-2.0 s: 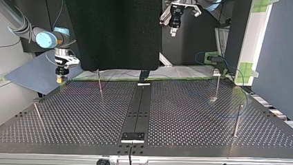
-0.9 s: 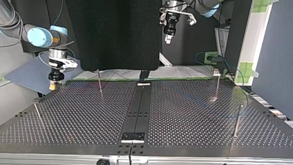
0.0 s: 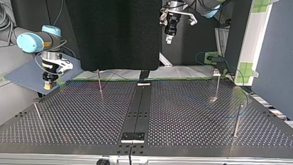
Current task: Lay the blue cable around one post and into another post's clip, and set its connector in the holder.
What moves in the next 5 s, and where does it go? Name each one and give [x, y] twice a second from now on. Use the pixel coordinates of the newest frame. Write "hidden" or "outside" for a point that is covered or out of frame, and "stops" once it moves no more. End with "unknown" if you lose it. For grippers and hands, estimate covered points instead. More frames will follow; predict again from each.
blue cable: [173, 86] [172, 85] [170, 85] [169, 85] [168, 84] stops
dark gray cable connector: [51, 85] [51, 85] [47, 89] [43, 91] [39, 92] [34, 91] [35, 93] [35, 95] [36, 96] stops
robot's right gripper: [50, 85] [50, 84] [45, 89] [42, 91] [38, 92] [33, 91] [35, 92] [34, 95] [37, 95] [37, 97] [37, 98]

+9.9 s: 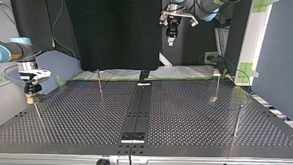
robot's left gripper: [170, 43] [170, 43] [170, 43] [170, 43] [170, 43] [170, 44] [169, 50] [169, 50] stops
robot's right gripper: [35, 98] [30, 97] [26, 90] [19, 87] [26, 85] [51, 74] [74, 71] [90, 64] [105, 58] [116, 55] [129, 48]

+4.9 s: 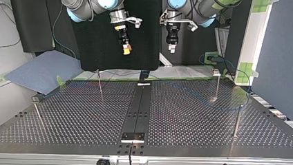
robot's left gripper: [171, 50] [175, 49] [181, 49] [187, 49] stops
robot's right gripper: [127, 49] [136, 42] [142, 31] [131, 32] [122, 40] stops

